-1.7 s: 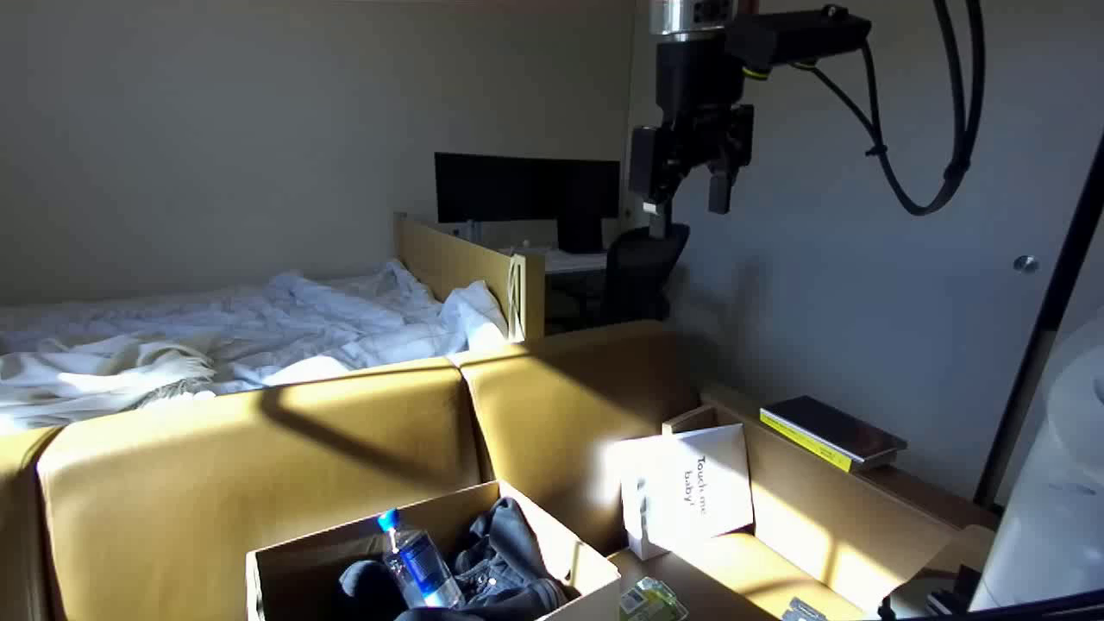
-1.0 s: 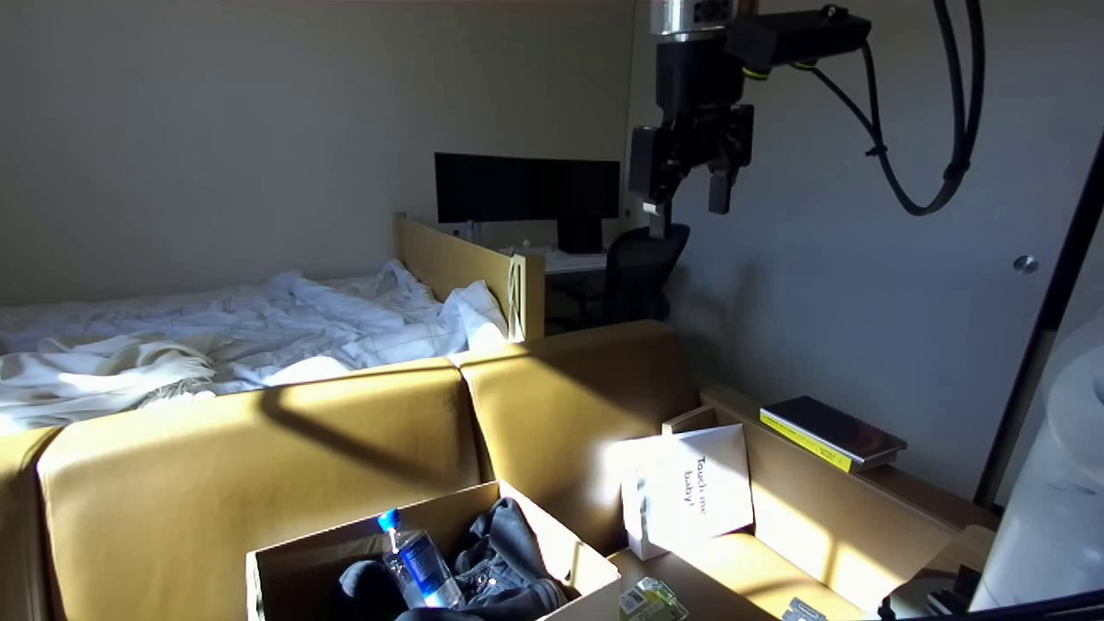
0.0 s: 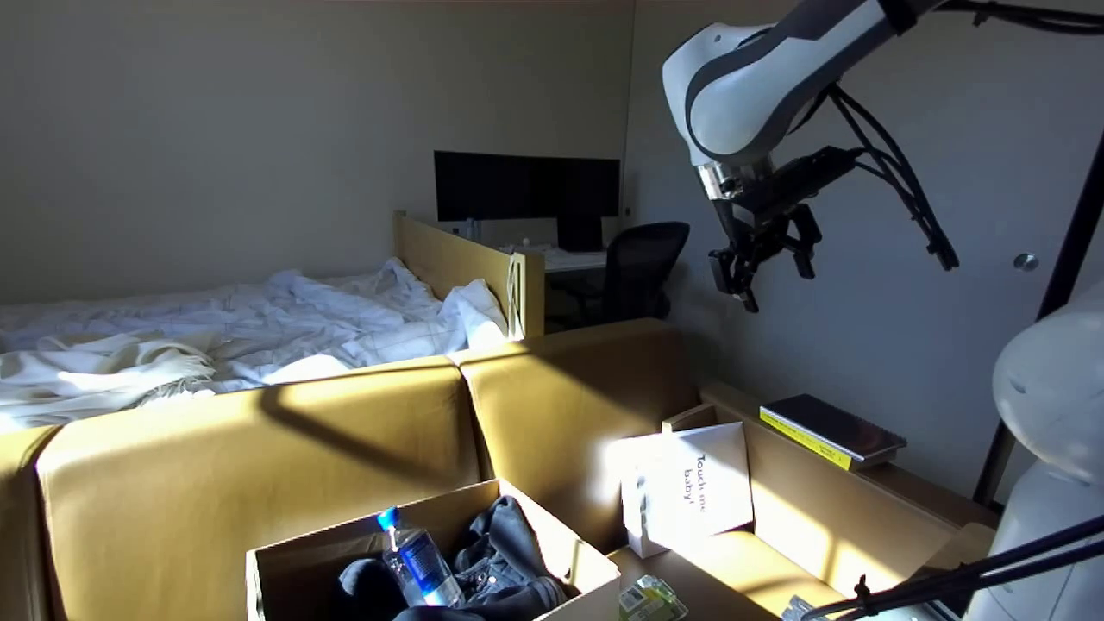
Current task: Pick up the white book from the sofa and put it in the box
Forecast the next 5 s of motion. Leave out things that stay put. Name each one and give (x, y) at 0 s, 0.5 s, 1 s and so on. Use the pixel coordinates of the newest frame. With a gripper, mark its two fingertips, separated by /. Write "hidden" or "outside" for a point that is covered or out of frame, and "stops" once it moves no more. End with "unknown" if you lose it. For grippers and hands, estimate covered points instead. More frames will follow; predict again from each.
gripper: (807, 280)/(757, 311) (814, 294)/(768, 325) (824, 296)/(775, 320) (843, 291)/(788, 291) (782, 333)/(733, 329) (759, 386)/(713, 381) (761, 393)/(720, 380) (741, 400)/(711, 388) (736, 412)/(709, 401) (720, 392)/(695, 378) (733, 429)/(702, 422)

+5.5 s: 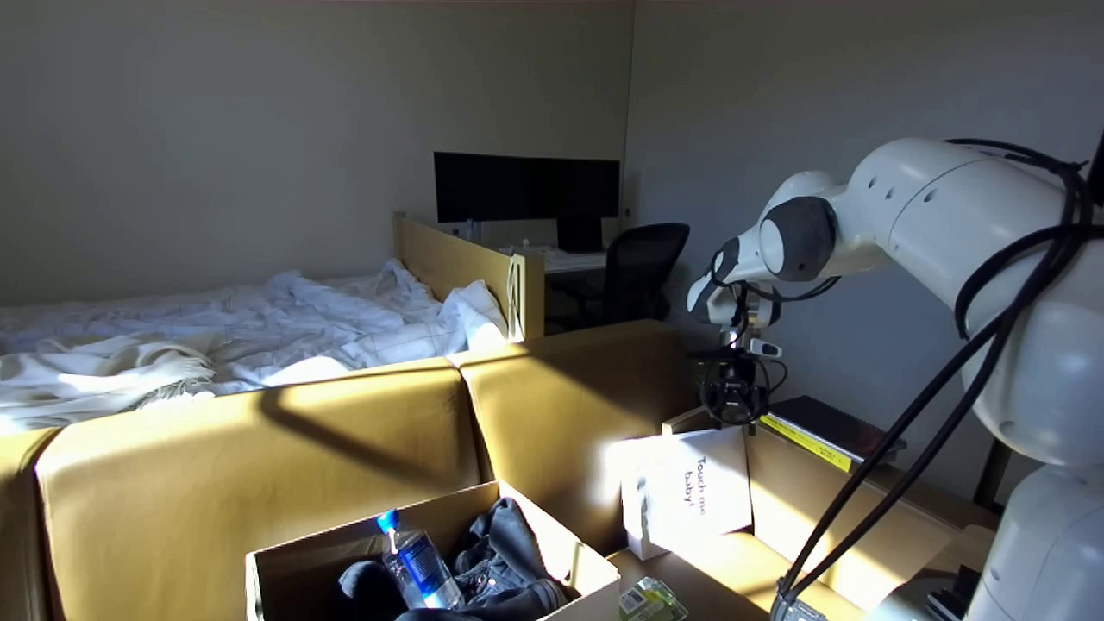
gripper: (750, 436)/(719, 430) (735, 432)/(708, 423) (734, 432)/(707, 421) (730, 444)/(706, 430) (728, 443)/(714, 436) (724, 440)/(722, 440) (745, 440)/(745, 440) (761, 372)/(761, 372) (733, 339)/(728, 340) (715, 412)/(693, 412) (725, 424)/(696, 414)

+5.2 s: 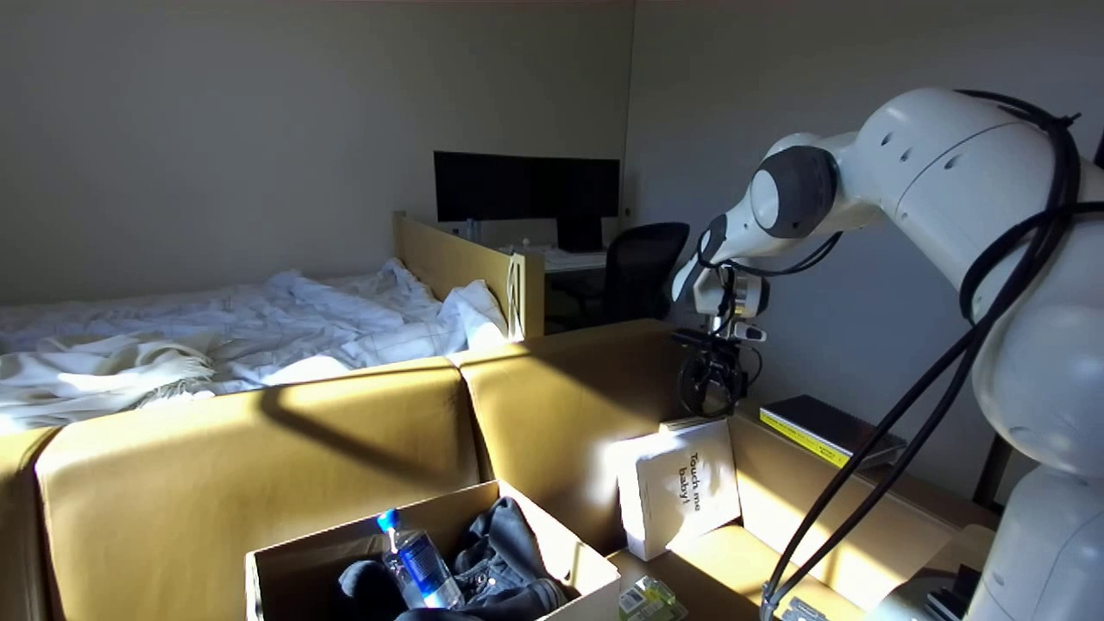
gripper: (728, 416)/(702, 404) (715, 436)/(689, 424) (711, 435)/(684, 424) (715, 439)/(688, 429) (718, 432)/(692, 422) (721, 434)/(694, 424) (715, 435)/(688, 424) (711, 443)/(684, 433) (712, 446)/(685, 436) (711, 454)/(685, 444) (701, 452)/(688, 447)

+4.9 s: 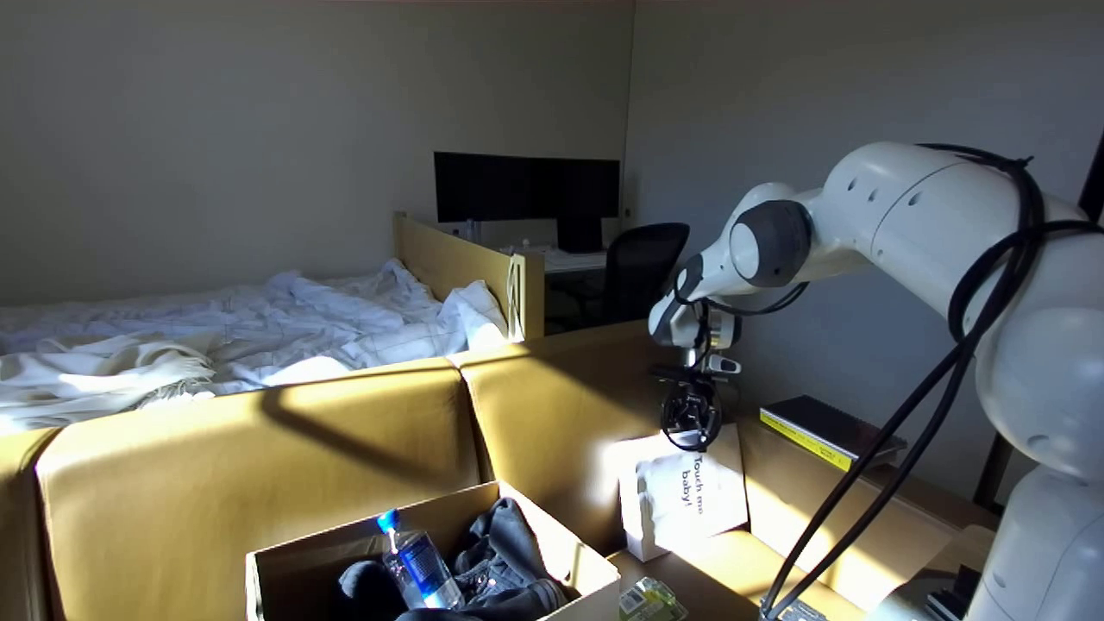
white book with black lettering: (683, 490) (690, 485) (697, 481) (703, 473) (692, 433) (679, 392) (641, 354) (593, 368) (587, 371) (567, 370) (484, 386)
gripper: (703, 452)/(687, 447) (695, 449)/(690, 447) (702, 449)/(701, 448) (730, 431)/(729, 431) (739, 380)/(737, 380) (714, 343)/(712, 343) (679, 298)/(677, 298) (625, 305)/(624, 305) (619, 307)/(617, 307) (586, 302)/(584, 302) (485, 317)/(483, 318)

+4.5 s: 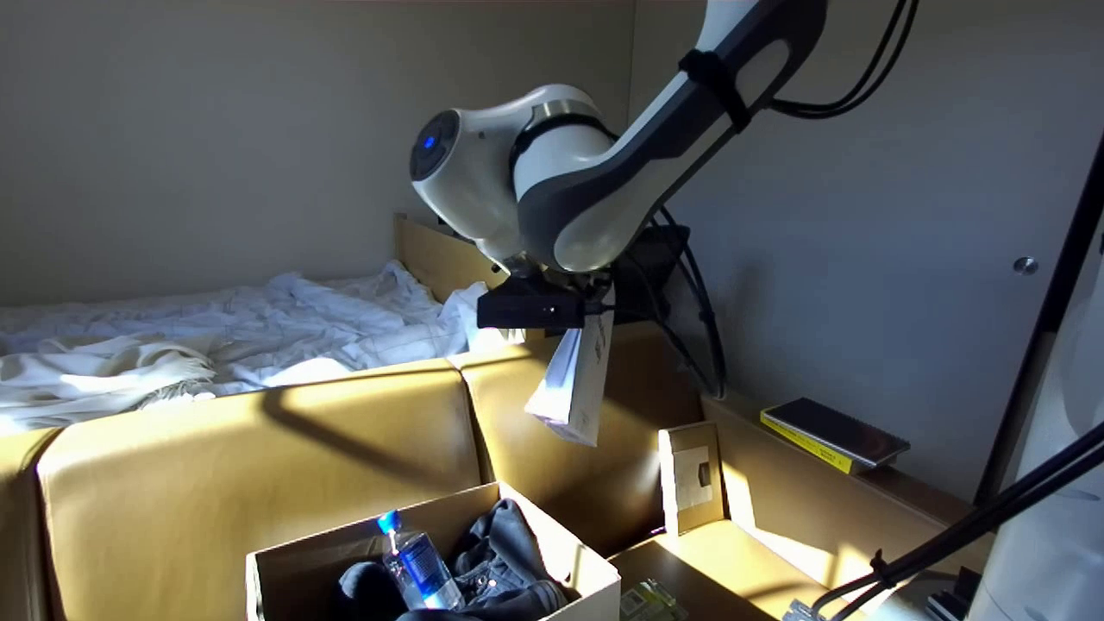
white book with black lettering: (573, 369) (489, 385) (446, 440) (436, 453) (450, 481) (468, 514) (473, 533) (463, 550) (453, 556) (450, 551) (430, 540)
gripper: (593, 303)/(591, 303) (489, 313)/(488, 313) (429, 394)/(428, 394) (414, 401)/(413, 401) (430, 371)/(428, 372) (468, 405)/(466, 406) (458, 444)/(457, 446) (435, 473)/(433, 474) (398, 491)/(386, 504) (406, 444)/(365, 475) (471, 338)/(408, 357)

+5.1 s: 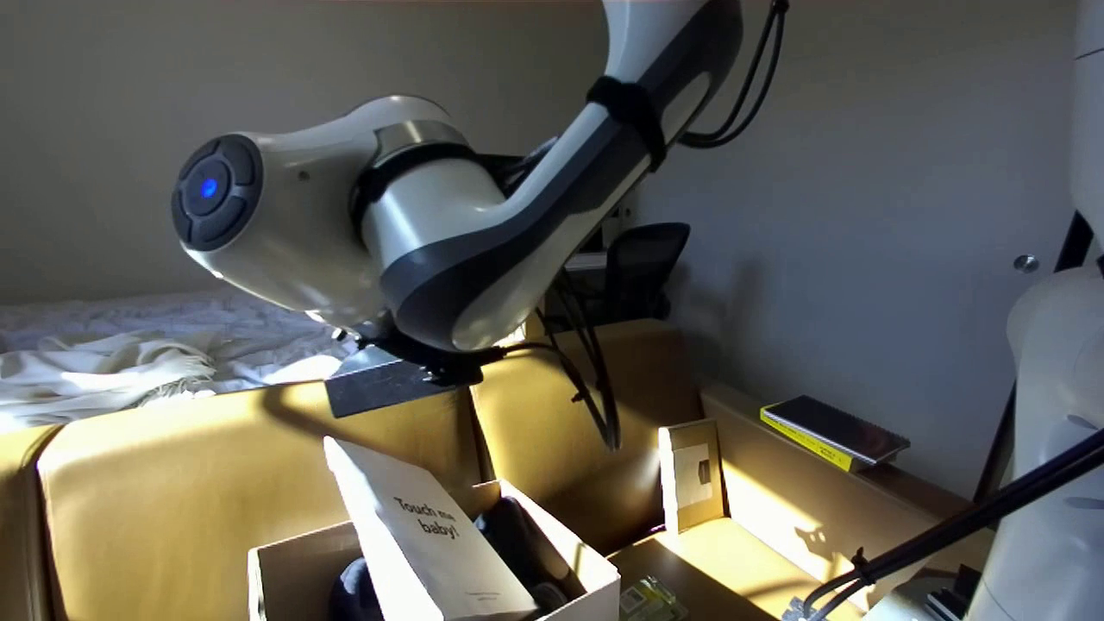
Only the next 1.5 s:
gripper: (482, 328)/(418, 344) (535, 325)/(470, 323) (620, 361)/(568, 368) (696, 381)/(655, 398)

